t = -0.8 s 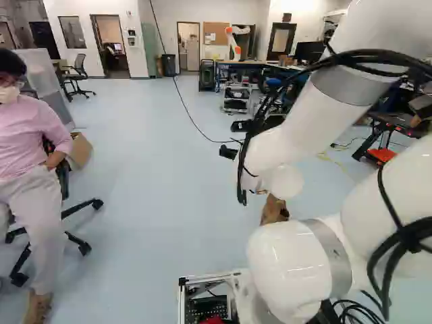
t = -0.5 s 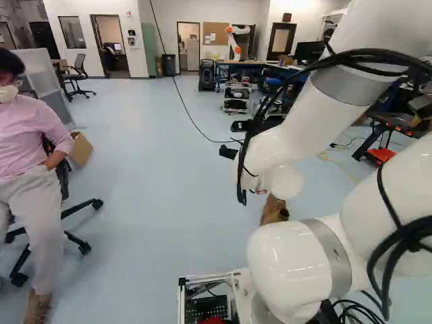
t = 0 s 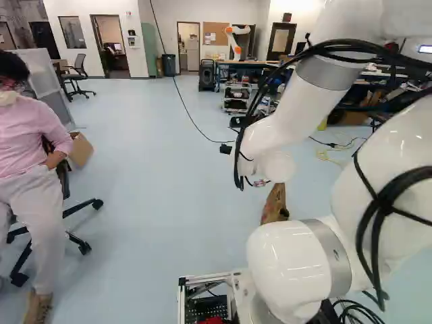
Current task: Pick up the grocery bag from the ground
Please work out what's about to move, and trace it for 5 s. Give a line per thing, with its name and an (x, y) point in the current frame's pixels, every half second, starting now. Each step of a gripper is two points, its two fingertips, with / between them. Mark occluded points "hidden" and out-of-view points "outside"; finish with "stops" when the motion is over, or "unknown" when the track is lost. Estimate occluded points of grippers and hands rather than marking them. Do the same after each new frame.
black robot gripper: (236, 122)/(273, 119) (240, 119)/(272, 119) (248, 123)/(278, 125) (255, 132)/(284, 135) (262, 143)/(290, 148) (267, 158)/(293, 164) (268, 170)/(292, 176) (267, 182)/(290, 188) (266, 193)/(288, 200) (267, 198)/(284, 204) (270, 198)/(279, 201)

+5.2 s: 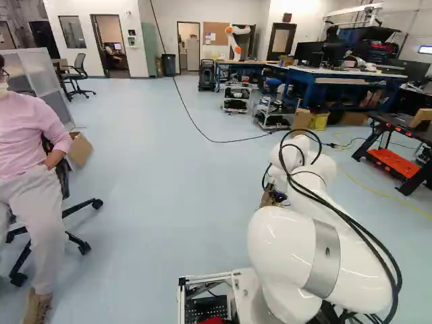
brown paper grocery bag: (273, 205) (273, 205) (272, 203) (272, 199) (274, 191) (276, 182) (275, 176) (272, 170) (269, 164) (264, 159) (256, 155)
black robot gripper: (272, 197)/(276, 198) (272, 197)/(276, 198) (275, 191)/(279, 192) (277, 181)/(281, 183) (278, 171)/(282, 172) (279, 160)/(283, 161) (276, 152)/(280, 153) (273, 144)/(277, 145) (269, 136)/(273, 137) (264, 130)/(269, 131) (260, 127)/(265, 127)

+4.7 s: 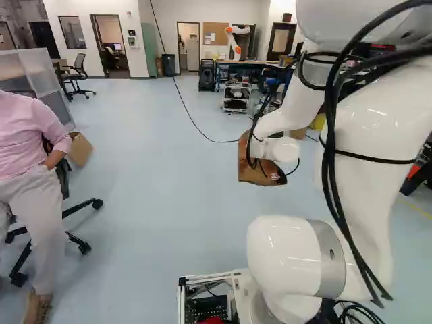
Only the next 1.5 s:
brown paper grocery bag: (262, 157) (252, 153) (242, 148) (236, 146)
black robot gripper: (262, 128)/(267, 129) (258, 126)/(264, 126) (255, 123)/(260, 123) (252, 122)/(259, 122)

